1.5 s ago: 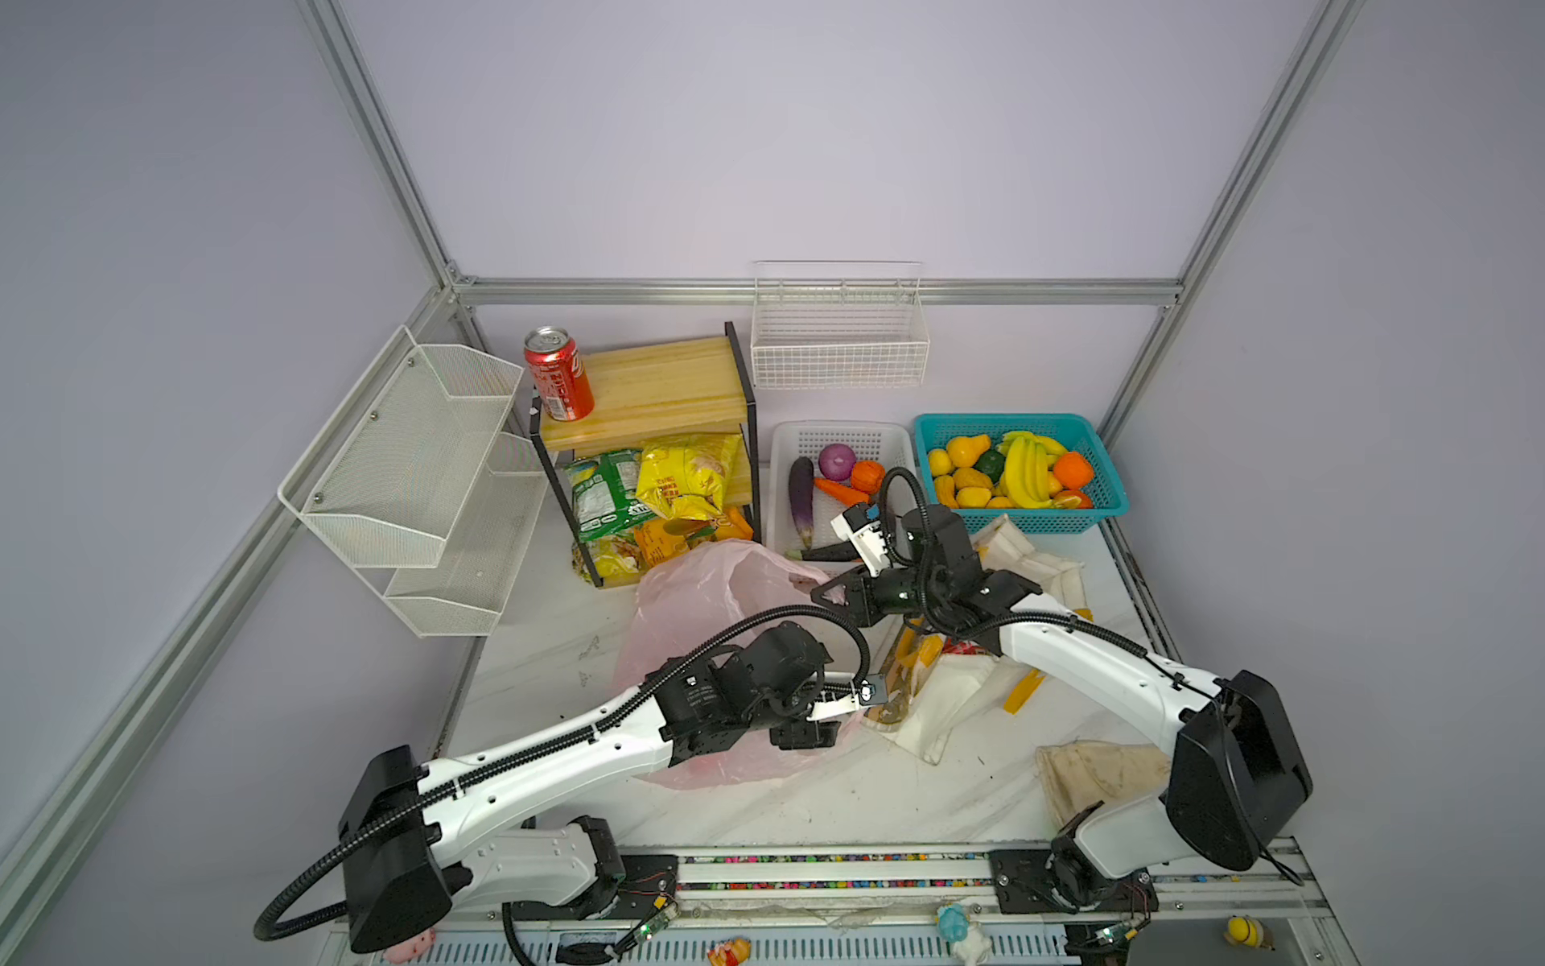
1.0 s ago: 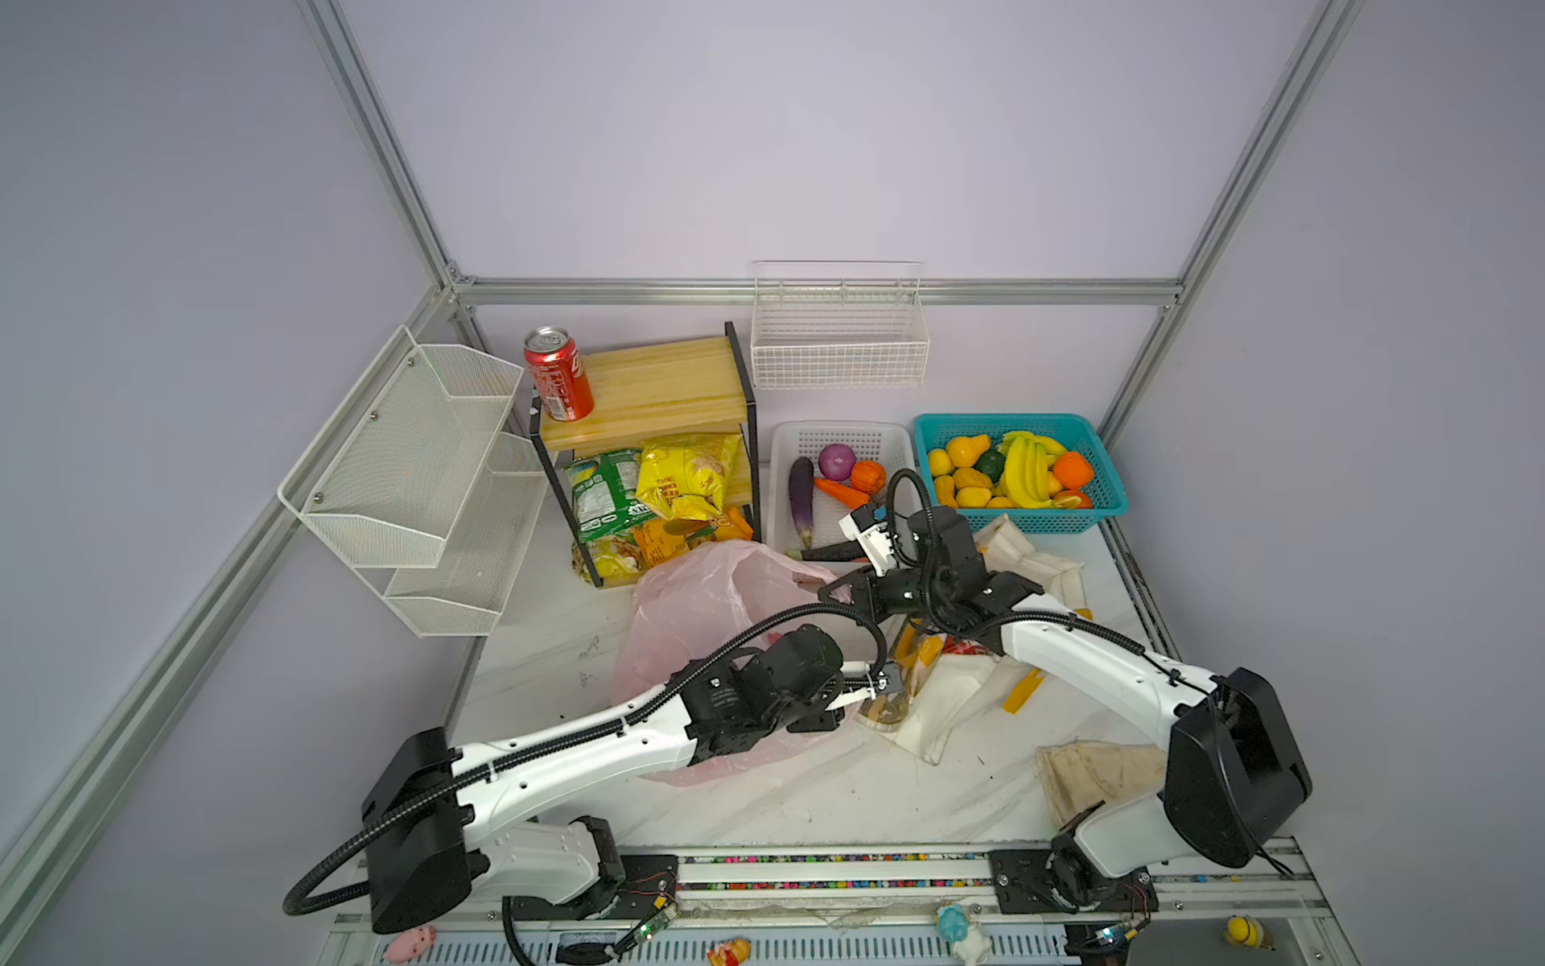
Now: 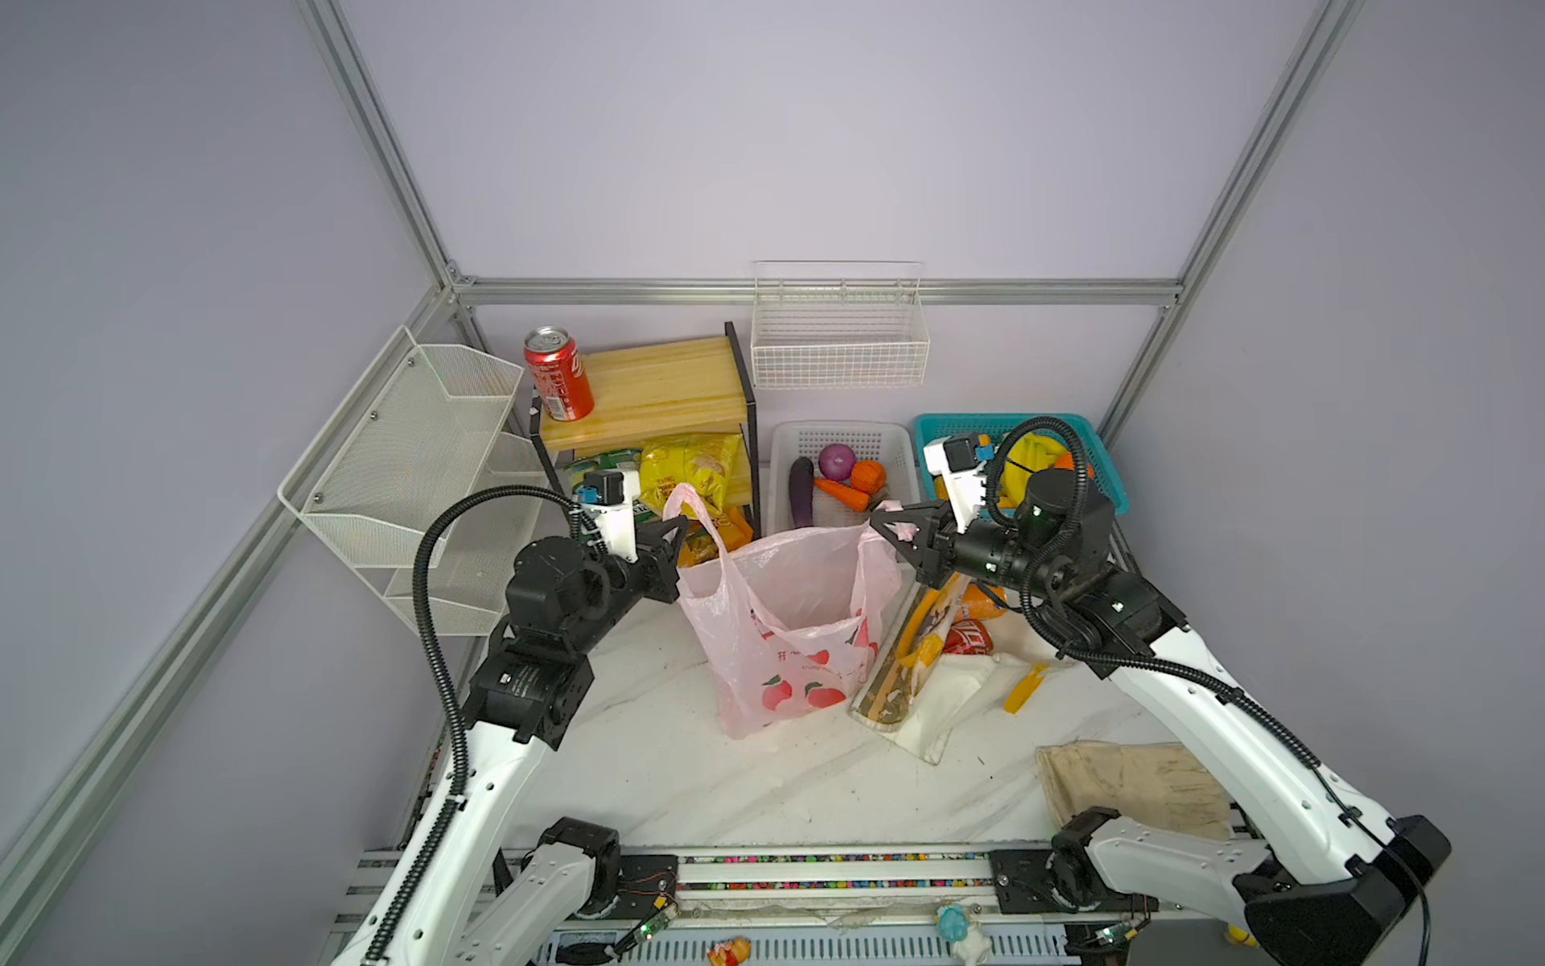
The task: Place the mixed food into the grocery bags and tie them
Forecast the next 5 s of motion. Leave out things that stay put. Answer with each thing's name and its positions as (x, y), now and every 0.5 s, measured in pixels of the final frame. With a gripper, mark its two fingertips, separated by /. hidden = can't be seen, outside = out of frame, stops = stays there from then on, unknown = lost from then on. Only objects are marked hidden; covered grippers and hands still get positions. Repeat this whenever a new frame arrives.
robot's left gripper: (684, 519)/(687, 520) (659, 531)/(695, 537) (699, 515)/(744, 538) (740, 508)/(789, 548) (763, 520)/(770, 525) (769, 534)/(769, 534) (764, 527)/(764, 527) (753, 520)/(754, 520) (722, 507)/(722, 507) (724, 510)/(725, 510) (732, 515)/(732, 515)
robot's right gripper: (873, 517)/(875, 515) (851, 514)/(854, 513) (843, 507)/(846, 506) (839, 509)/(842, 508) (849, 499)/(862, 495) (821, 510)/(875, 475) (805, 563)/(855, 509) (819, 526)/(881, 479) (855, 556)/(910, 514) (861, 548)/(904, 499) (742, 610)/(771, 552)

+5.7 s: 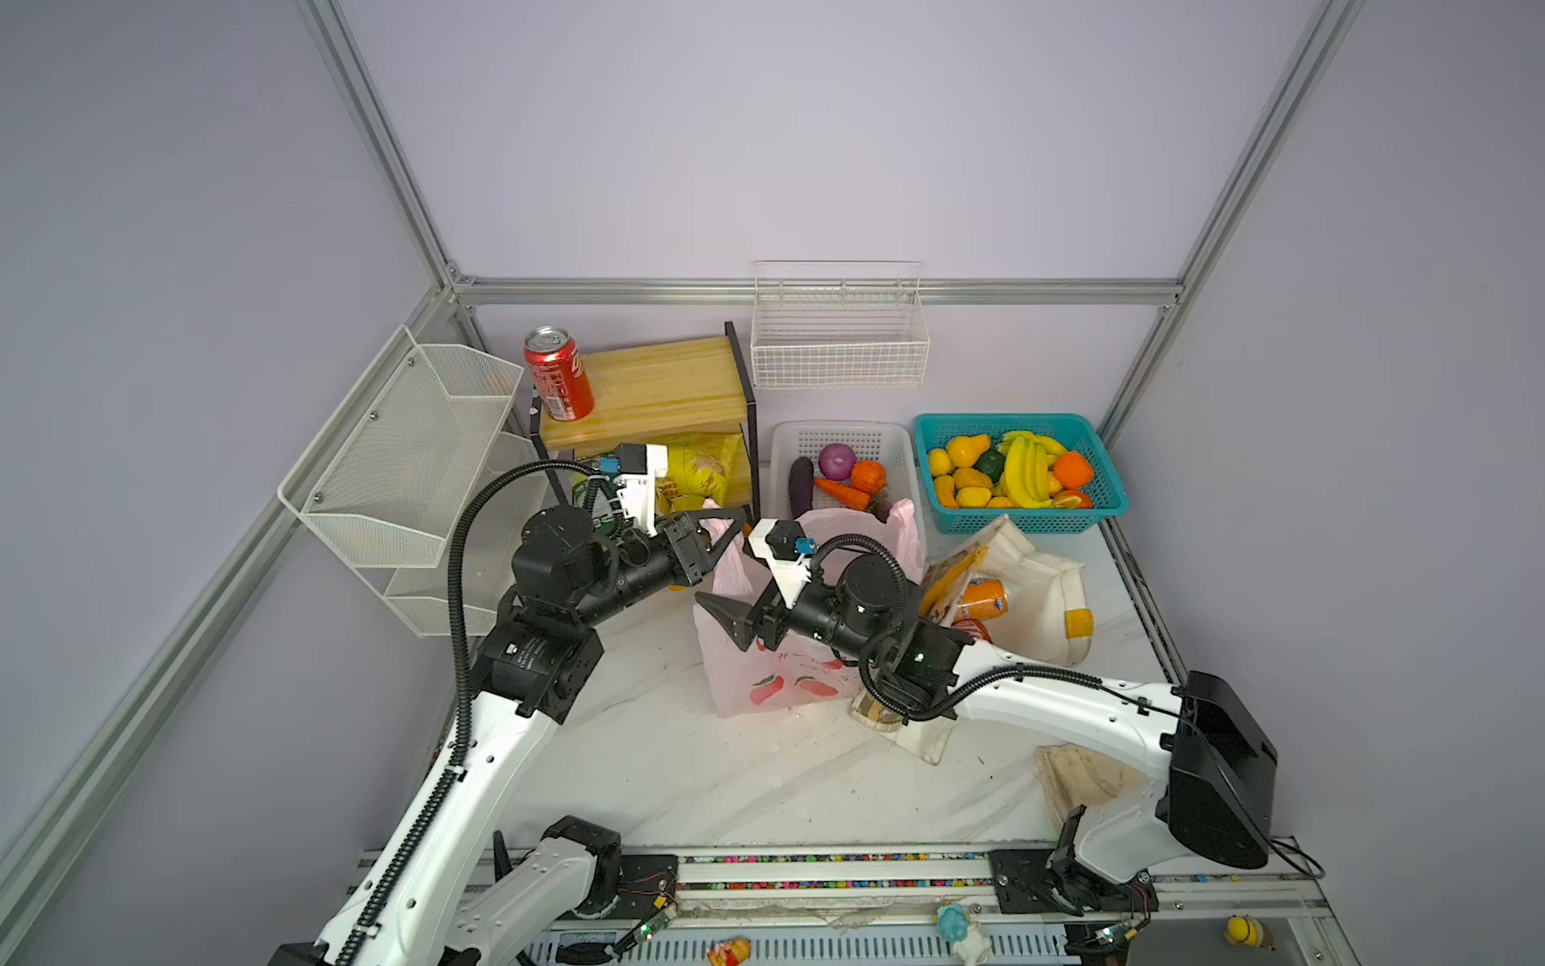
pink plastic grocery bag: (799, 609) (780, 625) (787, 613) (770, 628) (767, 627) (761, 630) stops
robot's left gripper: (744, 514)/(744, 514) (749, 511)/(750, 511) (749, 501)/(750, 501) (738, 501)/(738, 500) (719, 494)/(719, 493) (689, 507)/(705, 502) (665, 489)/(711, 502) (823, 506)/(871, 549) (856, 518)/(877, 537) (851, 510)/(852, 511) (859, 515)/(859, 515)
robot's right gripper: (698, 595)/(734, 544) (722, 603)/(736, 584) (700, 581)/(737, 536) (708, 603)/(735, 573) (725, 600)/(768, 543) (792, 537)/(840, 479) (861, 494)/(906, 473) (863, 516)/(910, 500) (875, 522)/(923, 506) (894, 560)/(941, 524) (820, 553)/(873, 519)

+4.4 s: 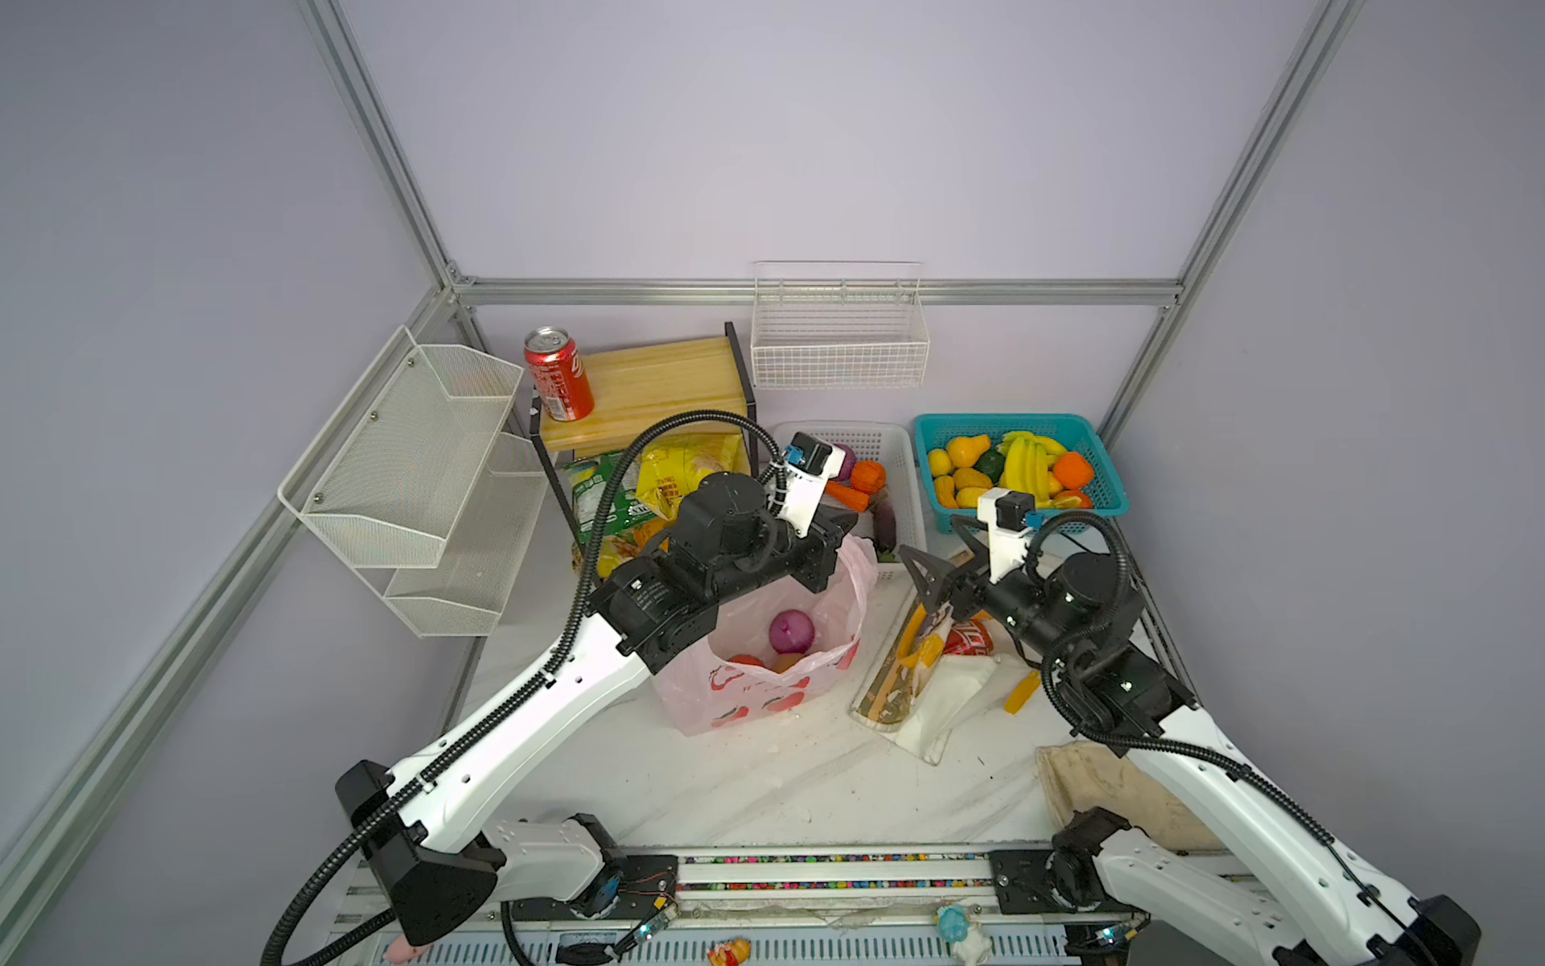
robot's left gripper: (855, 515)/(856, 516) (857, 513)/(858, 514) (856, 506)/(857, 506) (823, 485)/(824, 485) (822, 482)/(822, 482) (823, 485)/(824, 485) (828, 490)/(828, 490) (800, 485)/(820, 487) (660, 522)/(727, 524) (674, 539)/(738, 539) (672, 544)/(734, 542)
robot's right gripper: (901, 549)/(949, 519) (821, 566)/(873, 527) (831, 523)/(867, 514) (828, 551)/(877, 523) (816, 543)/(849, 495) (813, 550)/(840, 494) (802, 550)/(804, 527) (808, 561)/(808, 560) (820, 547)/(820, 546) stops

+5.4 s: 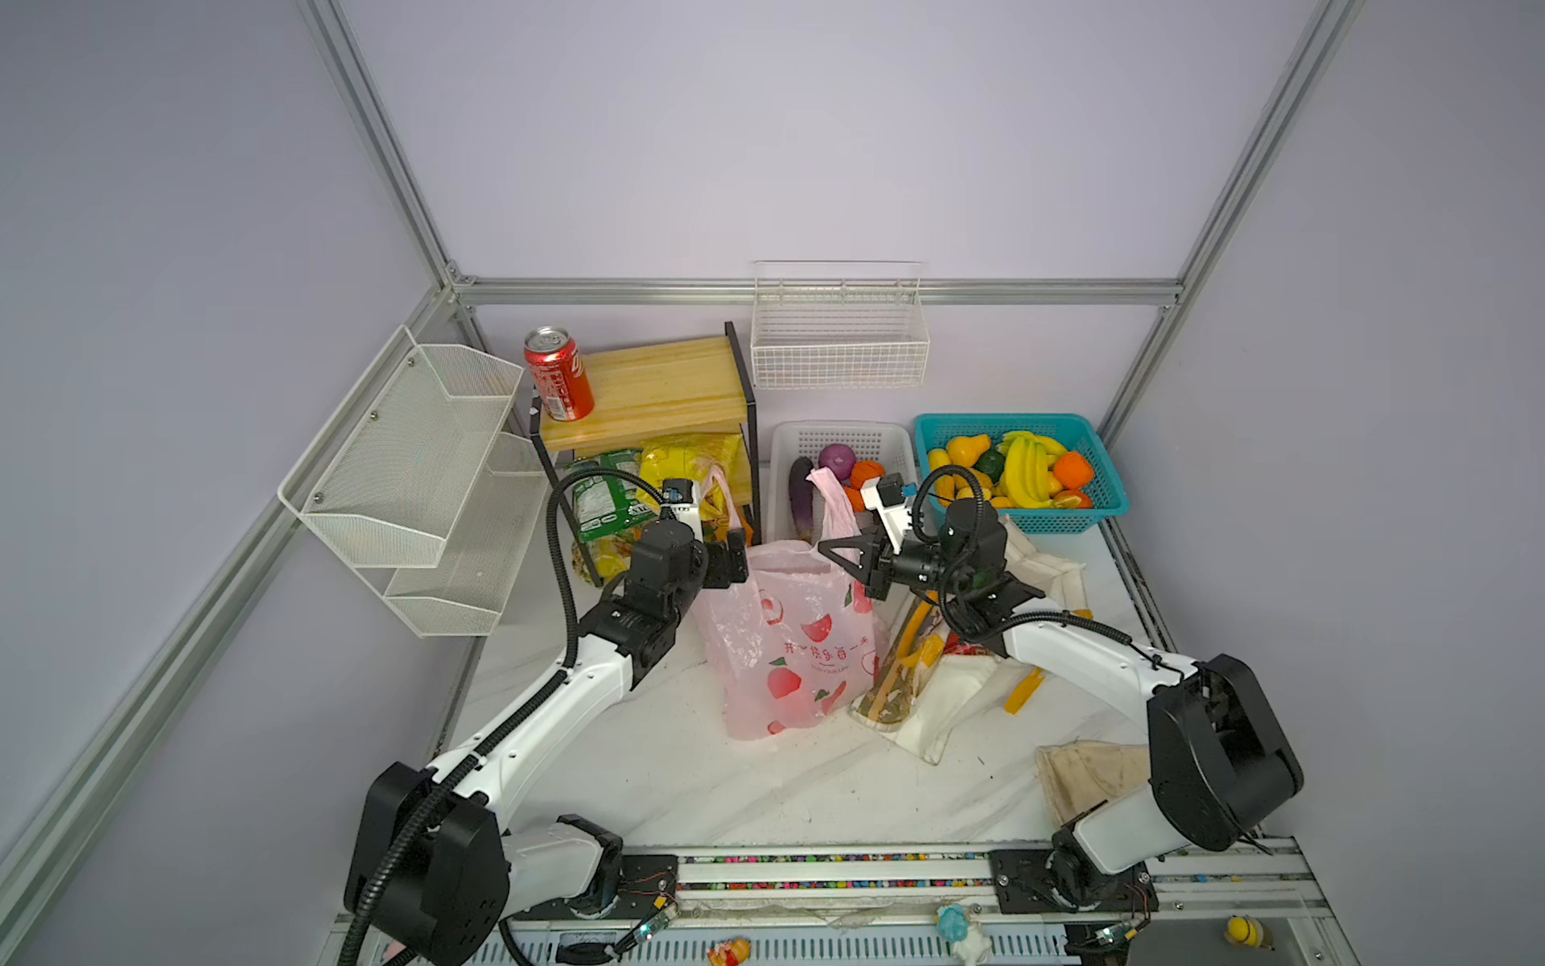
robot's left gripper: (685, 531)/(742, 532) (720, 524)/(727, 525) (748, 536)/(748, 536) (771, 538)/(771, 539) (776, 547)/(776, 549) (772, 542)/(781, 562) (779, 546)/(791, 580) (786, 556)/(795, 578) (781, 547)/(797, 585) (762, 501)/(791, 546) (768, 507)/(798, 550)
robot's right gripper: (821, 545)/(821, 545) (826, 543)/(826, 543) (834, 553)/(834, 552) (815, 577)/(816, 576) (816, 580)/(816, 579) (815, 585)/(815, 584) (809, 595)/(810, 594) (811, 593)/(811, 592) (814, 587)/(814, 586) (834, 569)/(835, 568) (840, 557)/(841, 557)

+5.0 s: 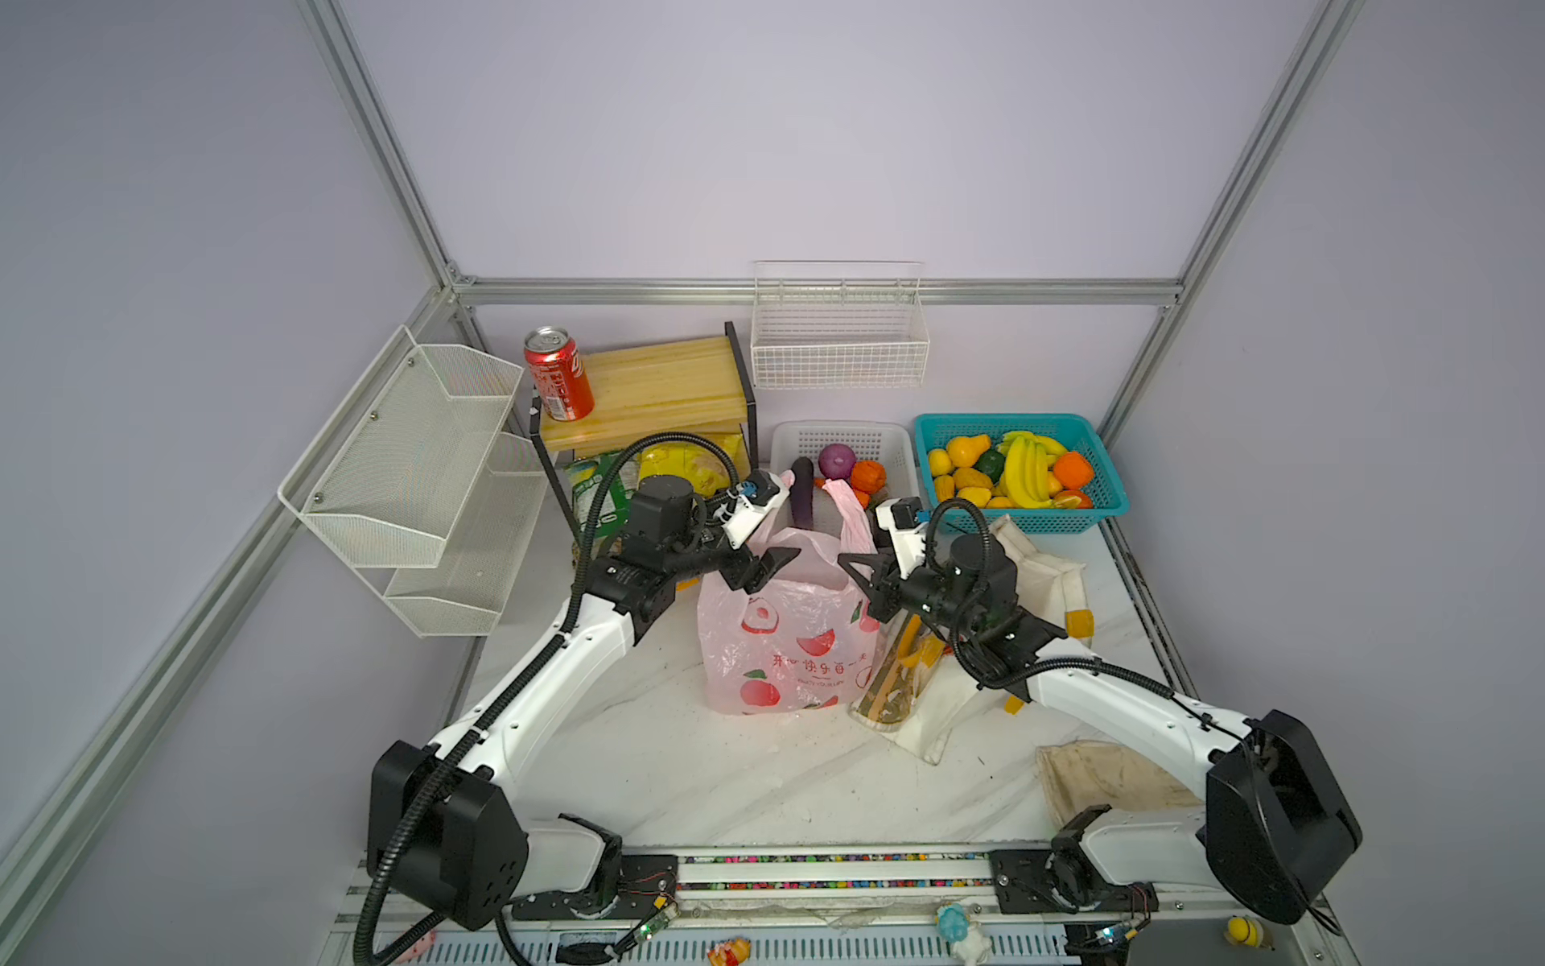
robot's left gripper: (768, 507)/(798, 549) (746, 499)/(778, 540) (734, 518)/(765, 553) (780, 558)/(780, 558) (811, 568)/(812, 569) (817, 574)/(817, 575) (819, 568)/(820, 569) (818, 567)/(818, 568) (816, 566)/(816, 567) (806, 538)/(817, 569) (825, 489)/(845, 523)

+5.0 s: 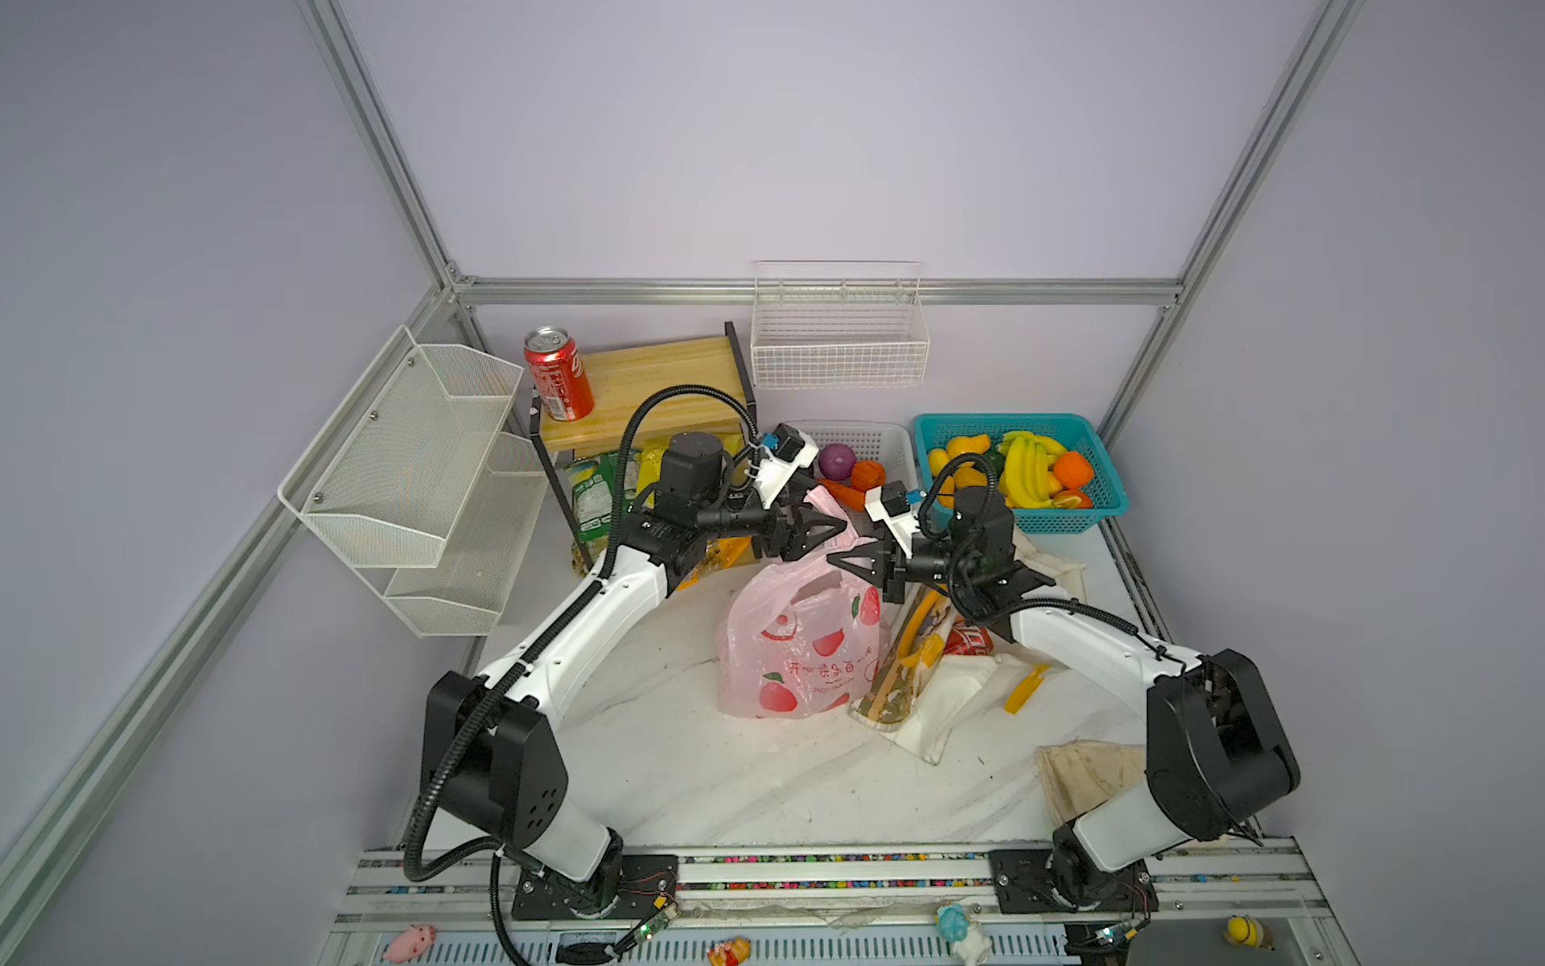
robot's left gripper: (825, 488)/(845, 523) (843, 494)/(844, 495) (826, 510)/(826, 510) (829, 553)/(829, 554) (827, 559)/(828, 560) (829, 557)/(830, 557) (831, 559)/(831, 559) (830, 561)/(831, 562) (818, 579)/(831, 603) (798, 542)/(821, 579) (798, 539)/(822, 574)

